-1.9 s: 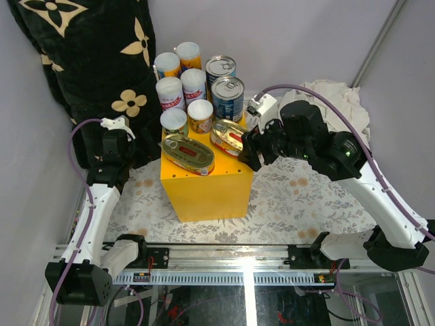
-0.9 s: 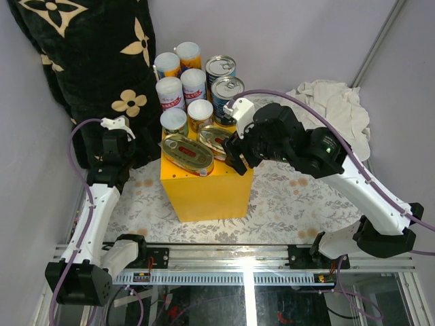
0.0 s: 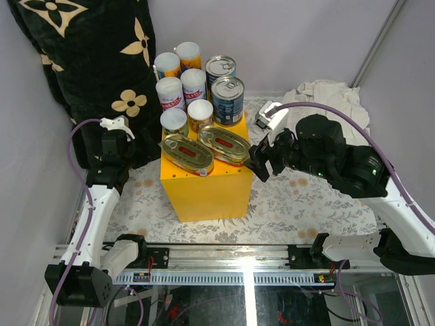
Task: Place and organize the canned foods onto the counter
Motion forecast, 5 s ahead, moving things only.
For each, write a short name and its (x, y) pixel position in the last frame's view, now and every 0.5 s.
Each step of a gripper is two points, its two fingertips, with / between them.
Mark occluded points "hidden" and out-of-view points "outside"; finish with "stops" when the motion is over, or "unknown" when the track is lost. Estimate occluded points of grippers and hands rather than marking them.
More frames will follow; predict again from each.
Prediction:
yellow box counter: (207, 166) (207, 166) (207, 166) (207, 166) (207, 166) (207, 166) (207, 166) (207, 166) (210, 166) (220, 165) (225, 164)
gold oval tin: (188, 155) (188, 155) (188, 155) (188, 155) (188, 155) (188, 155) (188, 155) (188, 155) (192, 154) (201, 153) (207, 153)
gold oval tin: (224, 145) (222, 144) (222, 143) (223, 143) (223, 143) (223, 143) (223, 143) (223, 143) (227, 143) (236, 141) (241, 140)
blue pull-tab can: (228, 101) (228, 101) (228, 101) (228, 101) (228, 101) (228, 101) (228, 101) (228, 101) (231, 100) (238, 98) (243, 97)
blue pull-tab can: (221, 77) (221, 77) (221, 77) (221, 77) (221, 77) (221, 77) (221, 77) (221, 77) (223, 76) (229, 75) (233, 74)
small green can with white lid: (175, 124) (175, 124) (175, 124) (175, 124) (175, 124) (175, 124) (175, 124) (175, 124) (178, 124) (186, 123) (191, 123)
small orange can with white lid: (200, 116) (200, 116) (200, 116) (200, 116) (200, 116) (200, 116) (200, 116) (200, 116) (204, 115) (212, 114) (216, 113)
white can with red lettering: (171, 97) (171, 97) (171, 97) (171, 97) (171, 97) (171, 97) (171, 97) (171, 97) (174, 97) (182, 96) (186, 96)
white can with red lettering: (194, 88) (194, 88) (194, 88) (194, 88) (194, 88) (194, 88) (194, 88) (194, 88) (197, 88) (204, 87) (208, 86)
tall yellow can with white lid: (169, 72) (169, 72) (169, 72) (169, 72) (169, 72) (169, 72) (169, 72) (169, 72) (171, 72) (177, 71) (181, 71)
tall yellow can with white lid: (190, 61) (190, 61) (190, 61) (190, 61) (190, 61) (190, 61) (190, 61) (190, 61) (192, 61) (198, 60) (201, 59)
robot's left gripper: (139, 158)/(161, 148) (138, 158)/(160, 148) (138, 158)/(160, 148) (138, 157)/(160, 148) (137, 157)/(159, 147) (136, 156)/(159, 147) (139, 158)/(160, 147) (149, 163)/(169, 151) (152, 165)/(172, 152) (158, 164)/(179, 152) (161, 162)/(182, 150)
robot's right gripper: (244, 162)/(259, 143) (240, 161)/(249, 149) (248, 163)/(267, 136) (248, 146)/(272, 123) (271, 115)/(300, 100) (295, 106)/(310, 115) (280, 120)/(286, 130) (251, 136)/(257, 143) (242, 138)/(244, 143) (238, 136)/(239, 139) (239, 138)/(240, 140)

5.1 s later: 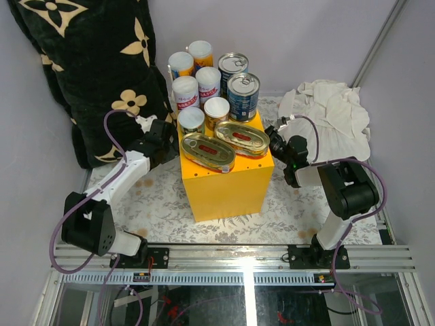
tall yellow can with white lid: (181, 71) (183, 71) (183, 70) (183, 69) (184, 69) (186, 68) (188, 67) stops
tall yellow can with white lid: (201, 59) (203, 59) (203, 58) (203, 59) (205, 59) (206, 58) (208, 57) stops
robot's left gripper: (161, 161)/(182, 150) (161, 159)/(182, 149) (159, 158)/(180, 148) (159, 158)/(180, 147) (159, 158)/(180, 148) (160, 158)/(181, 148) (164, 157)/(185, 147) (165, 156)/(186, 146) (165, 156)/(185, 146) (164, 154)/(185, 144) (164, 144)/(184, 132)
robot's right gripper: (239, 138)/(240, 140) (240, 138)/(241, 140) (239, 140)/(240, 142) (239, 140)/(240, 142) (239, 140)/(240, 142) (239, 140)/(240, 142) (244, 137)/(244, 139) (244, 135)/(244, 138) (243, 133)/(244, 137) (241, 127)/(243, 135) (261, 118)/(261, 127)

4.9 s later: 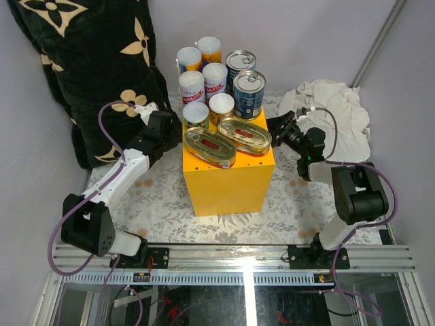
robot's left gripper: (164, 145)/(185, 133) (157, 139)/(177, 125) (151, 132)/(172, 119) (150, 135)/(171, 124) (149, 138)/(171, 127) (149, 138)/(171, 127) (149, 138)/(171, 127) (145, 129)/(168, 117) (127, 113)/(150, 99) (126, 94)/(151, 82) (130, 73)/(155, 64)
robot's right gripper: (257, 120)/(257, 130) (292, 102)/(292, 109) (288, 80)/(299, 87) (272, 93)/(293, 97) (263, 96)/(286, 96) (259, 97)/(284, 96) (259, 97)/(284, 96) (260, 98)/(286, 97) (271, 92)/(298, 93) (269, 96)/(295, 98) (267, 103)/(292, 104)

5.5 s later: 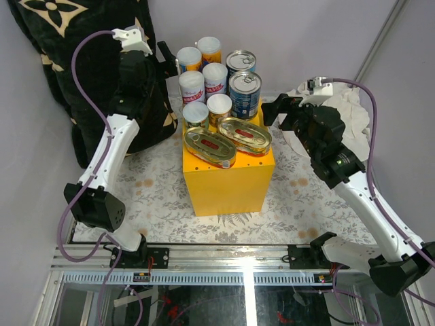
robot's left gripper: (144, 64)/(170, 56) (149, 64)/(174, 56) (134, 65)/(160, 57) (120, 90)/(139, 88) (174, 128)/(181, 135) (184, 134)/(192, 144) (191, 138)/(203, 162) (192, 134)/(206, 156) (188, 133)/(204, 155) stops
robot's right gripper: (263, 105)/(288, 105) (262, 105)/(287, 105) (265, 111)/(290, 108) (249, 145)/(264, 128) (249, 155)/(263, 137) (250, 154)/(263, 137) (250, 152)/(263, 136) (252, 146)/(270, 131) (262, 145)/(279, 126) (258, 150)/(276, 133) (254, 154)/(268, 138)

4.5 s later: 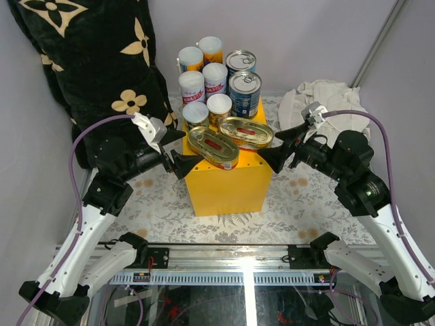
robot's left gripper: (187, 133)/(204, 155) (186, 133)/(204, 154) (186, 133)/(203, 153) (185, 132)/(203, 152) (182, 132)/(202, 149) (182, 133)/(201, 151) (184, 137)/(201, 159) (186, 139)/(202, 161) (183, 139)/(200, 162) (171, 125)/(194, 142) (167, 109)/(187, 119)
robot's right gripper: (258, 150)/(275, 134) (254, 155)/(268, 138) (258, 157)/(274, 137) (259, 155)/(269, 135) (232, 173)/(241, 152) (233, 166)/(244, 148) (234, 163)/(246, 147) (233, 162)/(245, 145) (232, 161)/(244, 144) (234, 156)/(248, 135) (239, 153)/(254, 131)

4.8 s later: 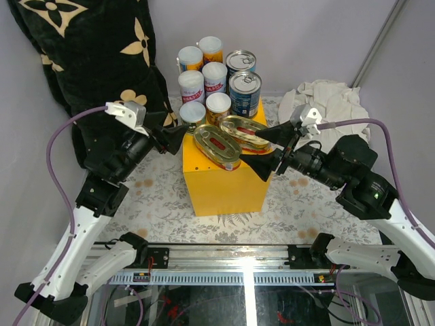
robot's left gripper: (167, 112)/(188, 123) (177, 106)/(191, 114) (182, 105)/(197, 114) (182, 104)/(198, 113) (183, 104)/(198, 114) (183, 104)/(198, 114) (179, 97)/(196, 108) (178, 95)/(196, 107) stops
robot's right gripper: (240, 154)/(255, 132) (227, 157)/(240, 138) (226, 159)/(238, 139) (224, 157)/(237, 136) (221, 155)/(234, 134) (218, 154)/(231, 133) (217, 152)/(232, 128) (239, 167)/(253, 139) (234, 171)/(246, 150) (236, 162)/(246, 146) (234, 165)/(248, 143)

